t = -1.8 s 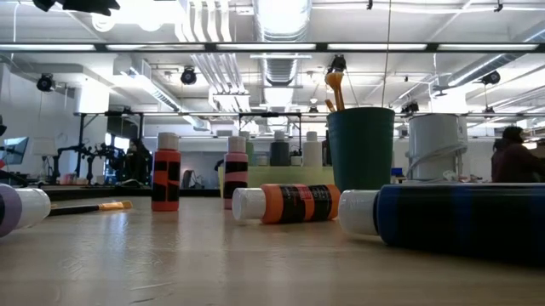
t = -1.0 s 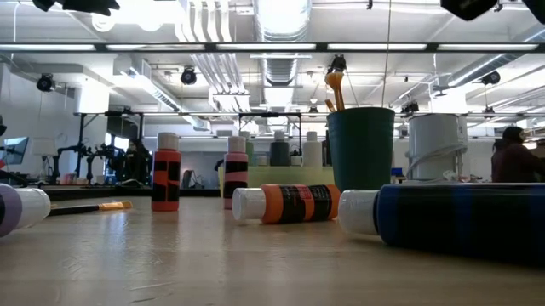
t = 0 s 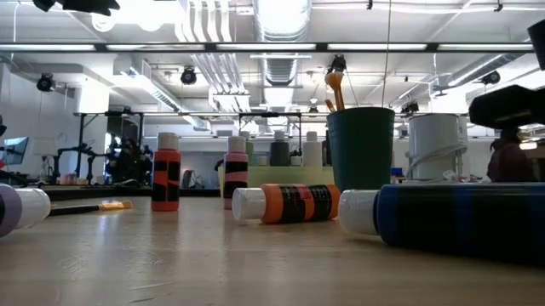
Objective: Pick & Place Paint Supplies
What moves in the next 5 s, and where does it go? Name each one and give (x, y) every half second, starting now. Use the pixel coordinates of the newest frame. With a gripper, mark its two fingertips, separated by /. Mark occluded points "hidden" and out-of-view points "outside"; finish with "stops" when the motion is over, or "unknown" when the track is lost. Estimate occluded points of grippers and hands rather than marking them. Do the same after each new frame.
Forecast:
black-handled flat paintbrush: hidden hidden hidden hidden hidden hidden (362, 23) (362, 37) (329, 10) (336, 13) (333, 2)
robot's right gripper: outside outside outside outside outside outside (374, 21)/(374, 21) (372, 38)/(372, 38) outside outside outside

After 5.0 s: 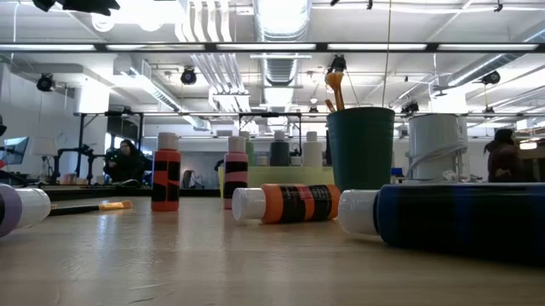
black-handled flat paintbrush: (333, 2) hidden (314, 2) hidden hidden (284, 7) (285, 7) (286, 7) (304, 12) (311, 10) (314, 3)
robot's left gripper: (124, 21)/(133, 18) outside outside outside outside outside outside outside outside outside outside

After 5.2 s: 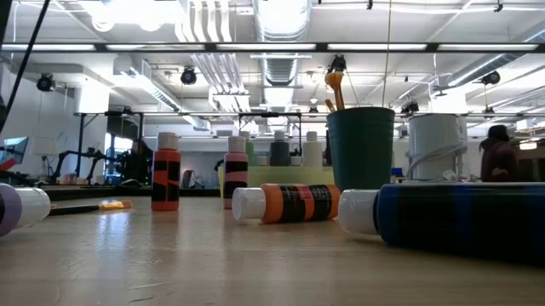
black-handled flat paintbrush: (320, 2) (323, 3) (326, 4) (330, 5) (369, 4) (373, 12) (365, 37) (355, 79) (349, 117) (351, 137) (353, 142)
robot's right gripper: outside outside outside outside outside outside outside (337, 38)/(338, 38) (323, 89)/(323, 89) (323, 99)/(324, 99) (323, 95)/(328, 98)

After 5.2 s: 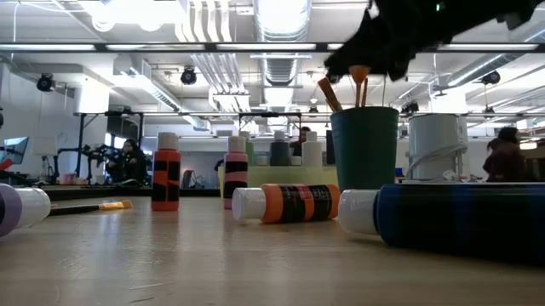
robot's right gripper: (323, 67)/(328, 74) outside outside outside outside outside outside outside (327, 9)/(355, 30) (323, 93)/(362, 108) (338, 132)/(369, 139)

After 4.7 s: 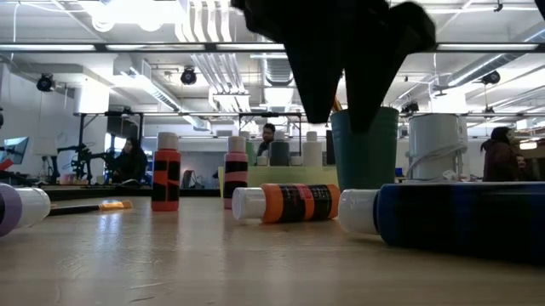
blue paint bottle: (460, 219) (460, 219) (460, 219) hidden hidden hidden hidden hidden (292, 1) hidden hidden
robot's right gripper: (321, 116)/(358, 126) (346, 142)/(375, 147) (346, 203)/(373, 200) (359, 236)/(374, 233) (302, 155)/(322, 161) outside outside outside outside outside outside

